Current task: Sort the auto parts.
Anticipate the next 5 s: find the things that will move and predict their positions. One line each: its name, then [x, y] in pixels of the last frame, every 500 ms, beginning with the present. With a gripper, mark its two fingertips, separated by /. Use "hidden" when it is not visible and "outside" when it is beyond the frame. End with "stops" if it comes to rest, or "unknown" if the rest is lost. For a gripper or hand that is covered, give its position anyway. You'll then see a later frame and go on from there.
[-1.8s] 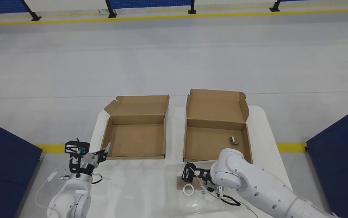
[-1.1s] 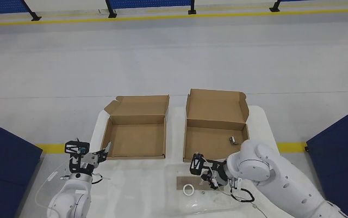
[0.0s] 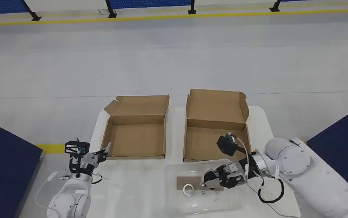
small silver nut: [203, 185] [204, 186] [221, 190] [250, 189] [264, 177] [273, 169] [257, 142] [254, 133] [258, 129] [272, 128] [271, 128]
robot's right gripper: [204, 185]/[204, 184] [207, 189]/[207, 188] [218, 189]/[217, 188] [258, 195]/[257, 195] [270, 185]/[268, 186] [275, 168]/[273, 169] [259, 142]/[257, 143] [256, 133]/[254, 134] [259, 130]/[257, 131] [273, 128]/[272, 129] [259, 133]/[257, 133]

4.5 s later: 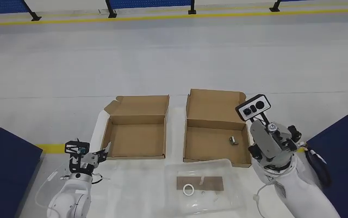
small silver nut: [272, 128] [271, 128] [270, 129] [260, 132] [249, 138] [241, 143] [233, 141] [231, 135] hidden hidden hidden
robot's right gripper: [273, 128]/[272, 129] [259, 133]/[257, 133] [271, 130]/[269, 130] [266, 132]/[264, 133] [245, 135]/[244, 135] [243, 145]/[242, 146] [228, 141]/[228, 141] [230, 138]/[230, 138] [228, 129]/[229, 129] [223, 132]/[224, 132] [227, 130]/[228, 130]

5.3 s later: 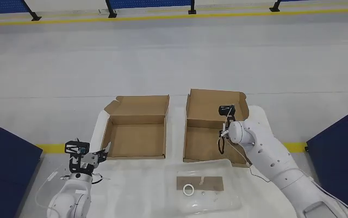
robot's right gripper: [224, 133]/[224, 133] [223, 134]/[224, 134] [224, 140]/[224, 140] [223, 139]/[223, 139] [214, 136]/[227, 136] [207, 137]/[234, 134] [204, 137]/[231, 131] [211, 170]/[235, 149] [206, 184]/[226, 158] [200, 202]/[218, 173] [198, 205]/[215, 176]

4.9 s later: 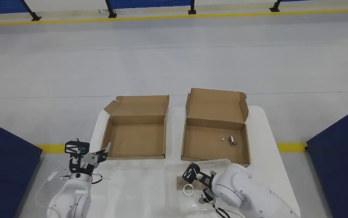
small silver nut: [203, 192] hidden hidden hidden hidden hidden [209, 195] [209, 196] [211, 197] [231, 197] [261, 197]
robot's right gripper: [199, 204]/[216, 175] [196, 205]/[213, 178] [198, 198]/[206, 186] [201, 192]/[202, 191] [203, 190]/[204, 189] [201, 190]/[202, 190] [210, 193]/[210, 192] [208, 191]/[209, 191] [213, 195]/[213, 195] [222, 200]/[221, 200] [261, 192]/[260, 193]

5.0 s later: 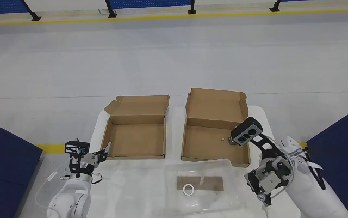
small silver nut: [261, 197] [267, 184] [274, 170] [271, 159] [255, 151] [255, 148] [264, 145] [268, 145] [269, 147] [258, 147] [237, 150]
robot's right gripper: [261, 192]/[260, 193] [269, 180]/[267, 181] [264, 166]/[262, 167] [273, 157]/[272, 159] [253, 149]/[252, 150] [251, 145]/[250, 146] [263, 141]/[261, 142] [264, 141]/[263, 142] [267, 144]/[266, 145] [267, 144]/[266, 145] [223, 148]/[222, 148]

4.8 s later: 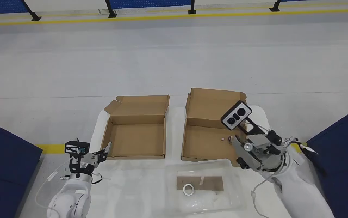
small silver nut: [249, 147] [219, 155] [210, 145] [212, 137] [217, 135] [221, 133] hidden hidden hidden hidden hidden
robot's right gripper: [248, 144]/[246, 145] [214, 153]/[213, 154] [203, 141]/[203, 141] [211, 137]/[212, 137] [219, 133]/[219, 133] [219, 132]/[220, 132] [224, 129]/[225, 129] [221, 130]/[222, 130] [219, 133]/[219, 133] [215, 136]/[216, 136] [215, 136]/[215, 136]

